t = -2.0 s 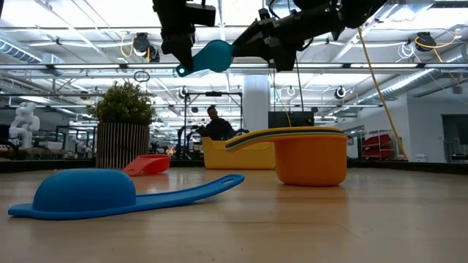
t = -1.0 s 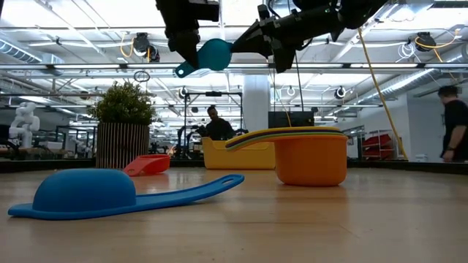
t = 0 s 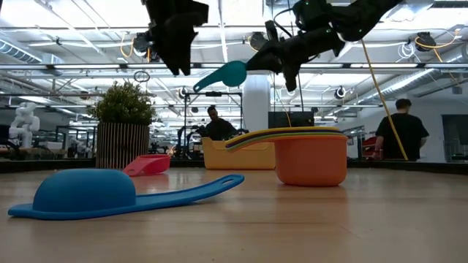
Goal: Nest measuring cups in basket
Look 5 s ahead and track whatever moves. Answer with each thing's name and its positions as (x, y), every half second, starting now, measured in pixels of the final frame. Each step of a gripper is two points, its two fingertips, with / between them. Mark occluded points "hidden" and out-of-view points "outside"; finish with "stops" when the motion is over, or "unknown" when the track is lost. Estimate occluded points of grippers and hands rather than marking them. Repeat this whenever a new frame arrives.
teal measuring cup: (227, 75) (234, 70) (241, 32) (249, 1) hidden hidden hidden hidden hidden hidden hidden
robot's left gripper: (179, 75)/(189, 75) (167, 40)/(175, 34) (155, 12)/(163, 1) outside outside outside outside outside outside outside outside
robot's right gripper: (250, 66)/(250, 66) (255, 59)/(255, 59) (260, 22)/(260, 22) outside outside outside outside outside outside outside outside

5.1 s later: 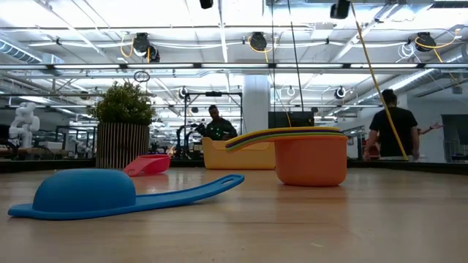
teal measuring cup: hidden hidden hidden (307, 41) (305, 55) (302, 79) (303, 99) (317, 104) (315, 112) (309, 124) (310, 130)
orange measuring cup with nested cups: (304, 154) (304, 154) (304, 154) (304, 154) (304, 154) (304, 154) (307, 154) (318, 154) stops
robot's left gripper: outside outside outside outside (271, 38)/(272, 36) (272, 34)/(272, 33) (282, 57)/(283, 54) (287, 79)/(290, 71) (277, 104)/(290, 77) (233, 116)/(261, 82) (125, 133)/(164, 119)

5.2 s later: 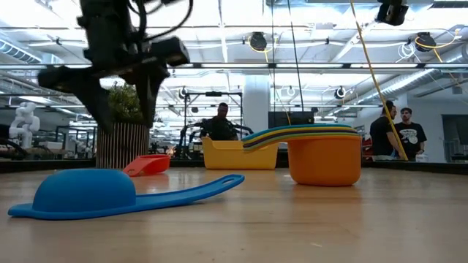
red measuring cup: (148, 165) (148, 165) (148, 165) (148, 165) (148, 164) (186, 120) (245, 46) (250, 60) (253, 72) (251, 76) (247, 79)
robot's left gripper: (113, 137)/(150, 128) (126, 143)/(162, 140) (116, 160)/(156, 159) (110, 175)/(149, 174) (124, 175)/(141, 176) (161, 151)/(172, 149) (225, 66)/(233, 60) (226, 74)/(233, 69) (229, 90)/(235, 86) (228, 92)/(234, 88) (220, 95)/(226, 92)
robot's right gripper: outside outside outside outside outside outside/(341, 8) (323, 16)/(331, 32) (281, 16)/(289, 35) (275, 41)/(285, 61) (269, 48)/(279, 68) (270, 47)/(280, 67)

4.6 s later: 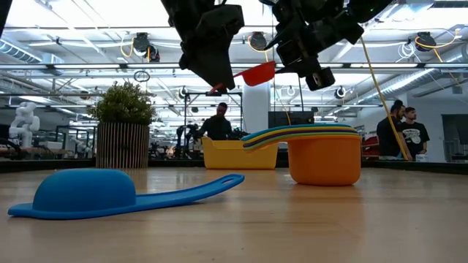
red measuring cup: (251, 76) (246, 80) (249, 77) (251, 75) (270, 66) (300, 53) (303, 49) (315, 107) (310, 109) (312, 117) (315, 127)
robot's left gripper: (227, 92)/(233, 88) (220, 95)/(226, 92) (222, 94)/(228, 90) (227, 91)/(234, 87) (219, 94)/(236, 81) (207, 85)/(235, 55) (201, 68)/(237, 23) (194, 63)/(230, 13) (195, 63)/(232, 15) (195, 64)/(232, 15) (184, 59)/(223, 3)
robot's right gripper: (268, 48)/(278, 67) (270, 47)/(280, 67) (271, 53)/(278, 67) (274, 57)/(276, 62) (292, 56)/(292, 56) (332, 35)/(332, 35) (327, 33)/(327, 33) (339, 80)/(339, 80) (331, 82)/(332, 82) (335, 87)/(337, 89) (335, 76)/(351, 107)

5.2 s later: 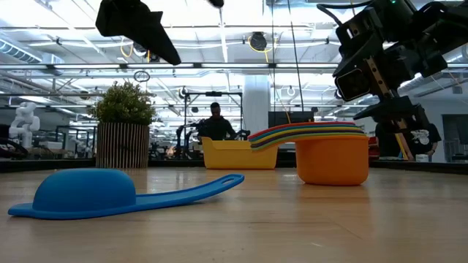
blue measuring cup: (110, 196) (110, 196) (110, 196) (110, 196) (110, 196) (110, 196) (110, 196) (110, 196) (110, 196) (115, 195) (122, 195)
robot's left gripper: (179, 64)/(219, 7) (176, 117)/(217, 64) (208, 148)/(240, 124) (215, 160)/(252, 141) (209, 174)/(245, 164) (208, 171)/(244, 168) (198, 184)/(233, 181) (217, 175)/(256, 168) (215, 194)/(243, 206) (247, 194)/(261, 196) (243, 196)/(271, 196)
robot's right gripper: (334, 71)/(353, 107) (338, 36)/(354, 74) (342, 11)/(355, 48) (349, 9)/(362, 48) (350, 9)/(362, 49) (350, 9)/(362, 49) (351, 9)/(361, 49) (351, 9)/(361, 49) (354, 6)/(364, 47) (350, 10)/(360, 50) (349, 10)/(361, 50)

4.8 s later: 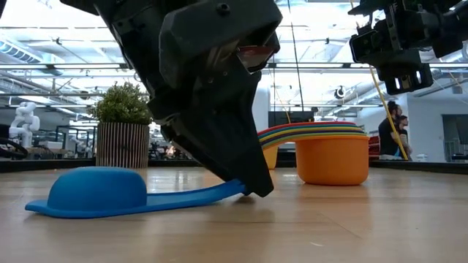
blue measuring cup: (122, 194) (123, 195) (137, 157) (148, 127) hidden hidden hidden hidden hidden hidden hidden
robot's left gripper: (253, 193)/(266, 194) (225, 210)/(259, 218) (240, 213)/(253, 218) (271, 107)/(287, 93) outside outside outside outside outside outside outside
robot's right gripper: (349, 10)/(361, 50) (350, 9)/(360, 49) (349, 4)/(359, 45) outside/(355, 35) outside outside outside outside outside outside outside

